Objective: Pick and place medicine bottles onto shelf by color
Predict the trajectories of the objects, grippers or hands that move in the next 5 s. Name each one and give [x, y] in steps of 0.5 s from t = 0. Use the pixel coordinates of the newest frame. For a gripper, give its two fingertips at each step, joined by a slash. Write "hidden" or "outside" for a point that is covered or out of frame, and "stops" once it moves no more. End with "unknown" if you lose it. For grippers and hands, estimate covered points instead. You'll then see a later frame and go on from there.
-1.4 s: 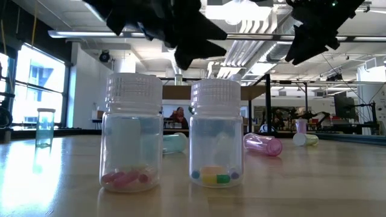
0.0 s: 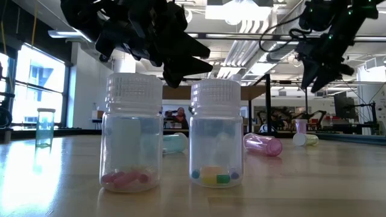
pink medicine bottle: [301, 130] [301, 130] [301, 130] [301, 130] [301, 130] [296, 128] [290, 121] [284, 101] [260, 69] [227, 52] [211, 61]
robot's left gripper: [212, 69]/[209, 55] [212, 69]/[209, 55] [212, 69]/[209, 55] [212, 69]/[209, 55] [212, 69]/[209, 55] [206, 81]/[203, 68] [206, 83]/[204, 70] [194, 102]/[193, 91] [194, 103]/[193, 94] stops
robot's right gripper: [303, 90]/[312, 94] [295, 108]/[305, 111] [294, 115]/[304, 117] [293, 122]/[302, 125] [296, 124]/[302, 126] [292, 124]/[297, 126] [285, 113]/[289, 116] [281, 90]/[284, 94] [257, 59]/[259, 65] [221, 39]/[225, 42] [211, 58]/[216, 61]

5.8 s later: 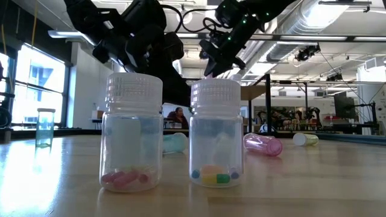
robot's left gripper: [192, 105]/[191, 96] [192, 105]/[191, 96] [192, 105]/[191, 96] [191, 107]/[191, 99] [191, 108]/[193, 100] [185, 102]/[187, 99] [146, 64]/[148, 61] [88, 75]/[93, 73] [60, 93]/[68, 91] [47, 94]/[55, 94] [42, 108]/[51, 112]
robot's right gripper: [206, 76]/[210, 77] [207, 78]/[211, 79] [203, 72]/[210, 75] [214, 61]/[219, 63] [241, 54]/[244, 57] [257, 53]/[258, 60] [253, 52]/[252, 60] [251, 51]/[251, 59] stops

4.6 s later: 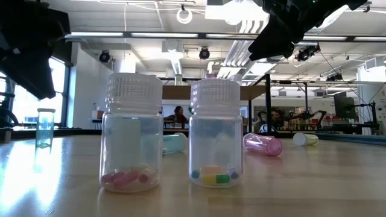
teal medicine bottle: [45, 128] [45, 128] [45, 128] [47, 127] [49, 126] [48, 129] [46, 133] [44, 137] stops
robot's left gripper: [45, 97]/[54, 97] [43, 108]/[52, 112] [45, 108]/[53, 111] [46, 108]/[52, 110] [49, 108]/[54, 110] [52, 108]/[56, 110] [52, 109]/[55, 111] [38, 114]/[37, 121] [49, 118]/[25, 124] [56, 124]/[32, 127] [48, 134]/[22, 138]

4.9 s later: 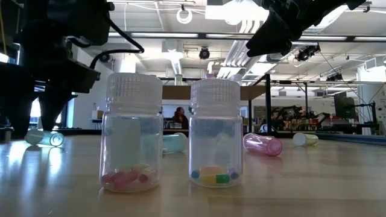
teal medicine bottle: [44, 138] [44, 138] [62, 126] [106, 95] [146, 62] [172, 31] [189, 17] [197, 15] [202, 14] [202, 17] [202, 22]
robot's left gripper: [46, 131]/[21, 135] [47, 137]/[27, 141] [42, 139]/[30, 141] [82, 115]/[73, 116] [147, 63]/[142, 68] [174, 29]/[170, 36] [192, 20]/[187, 28] [201, 13]/[197, 22] [203, 13]/[199, 23] stops
robot's right gripper: [247, 48]/[247, 55] [247, 48]/[247, 56] [245, 46]/[247, 54] [247, 38]/[249, 52] [222, 22]/[223, 44] [209, 10]/[210, 38] outside/[199, 25] [202, 5]/[202, 36] [200, 6]/[200, 32] [200, 11]/[200, 26] [200, 13]/[200, 24]

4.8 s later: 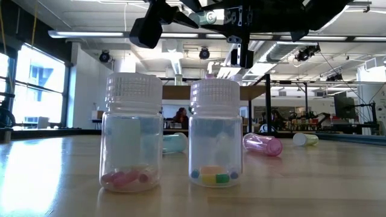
teal medicine bottle: [202, 18] [202, 27] [202, 36] [202, 45] [205, 55] [201, 57] [190, 66] [179, 67] [177, 65] stops
robot's left gripper: [203, 15]/[199, 25] [203, 11]/[197, 28] [181, 4]/[186, 21] [169, 51]/[179, 56] [169, 70]/[174, 74] [177, 58]/[178, 49] [179, 58]/[179, 47] [174, 62]/[175, 51] [173, 63]/[174, 52] stops
robot's right gripper: [200, 13]/[200, 24] [200, 16]/[200, 26] [199, 28]/[198, 37] [200, 53]/[201, 58] [204, 66]/[205, 68] [204, 64]/[205, 66] [191, 84]/[193, 86] [175, 75]/[177, 78] stops

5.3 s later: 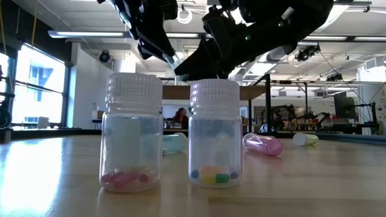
teal medicine bottle: [177, 66] [164, 65] [152, 64] [146, 68] [148, 77] [146, 77] [146, 73] [146, 75] [146, 78] stops
robot's left gripper: [172, 62]/[173, 57] [159, 59]/[160, 57] [146, 49]/[149, 48] [144, 65]/[148, 63] [145, 75]/[148, 74] [142, 75]/[145, 75] [144, 72]/[147, 71] [142, 70]/[144, 68] [143, 74]/[145, 73] stops
robot's right gripper: [175, 73]/[179, 78] [198, 58]/[202, 66] [204, 55]/[207, 63] [204, 55]/[207, 63] [204, 55]/[207, 63] [204, 56]/[208, 64] [204, 56]/[208, 64] [204, 56]/[208, 64] [207, 60]/[210, 68] stops

